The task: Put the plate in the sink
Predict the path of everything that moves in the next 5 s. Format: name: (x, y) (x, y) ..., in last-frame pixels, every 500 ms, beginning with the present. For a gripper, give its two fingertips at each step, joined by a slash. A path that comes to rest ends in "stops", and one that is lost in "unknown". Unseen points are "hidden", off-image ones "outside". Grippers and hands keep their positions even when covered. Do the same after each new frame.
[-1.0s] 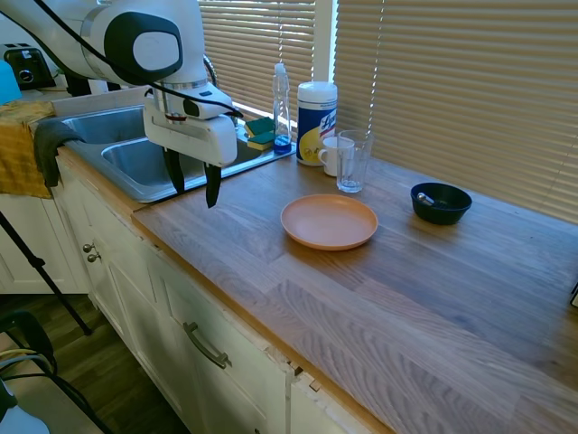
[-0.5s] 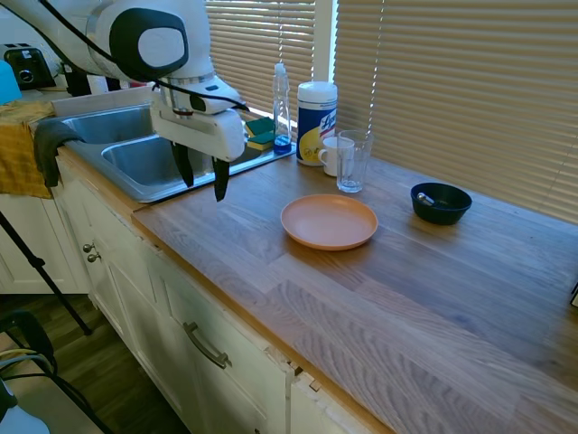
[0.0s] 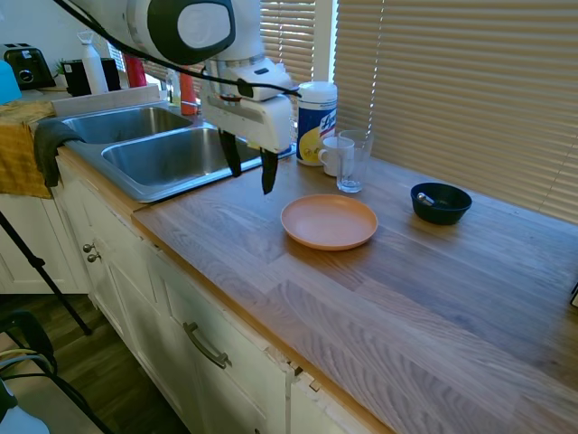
orange plate: (329, 222) (329, 222) (329, 222) (329, 222) (327, 221) (324, 219) (321, 218) (318, 215) (306, 212) (292, 203) (248, 152)
gripper: (268, 188)/(239, 173) (321, 204)/(290, 186) (362, 236)/(331, 213) (377, 244)/(344, 221) (372, 238)/(340, 216) (370, 238)/(342, 217) (365, 236)/(347, 223) (355, 232)/(352, 229) (342, 228)/(341, 227) (324, 219)/(324, 219) (284, 163)/(284, 163)

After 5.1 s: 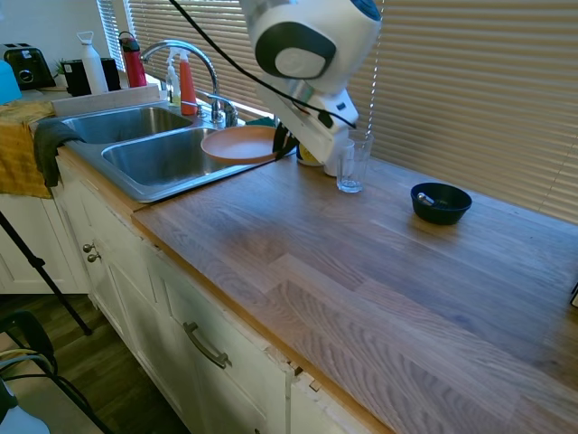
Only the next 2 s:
orange plate: (242, 145) (211, 124) (180, 122) (172, 152) (176, 174)
gripper: (275, 155)/(275, 155) (233, 126)/(233, 126) (207, 115)/(207, 115) (196, 148)/(196, 148) (200, 172)/(200, 172)

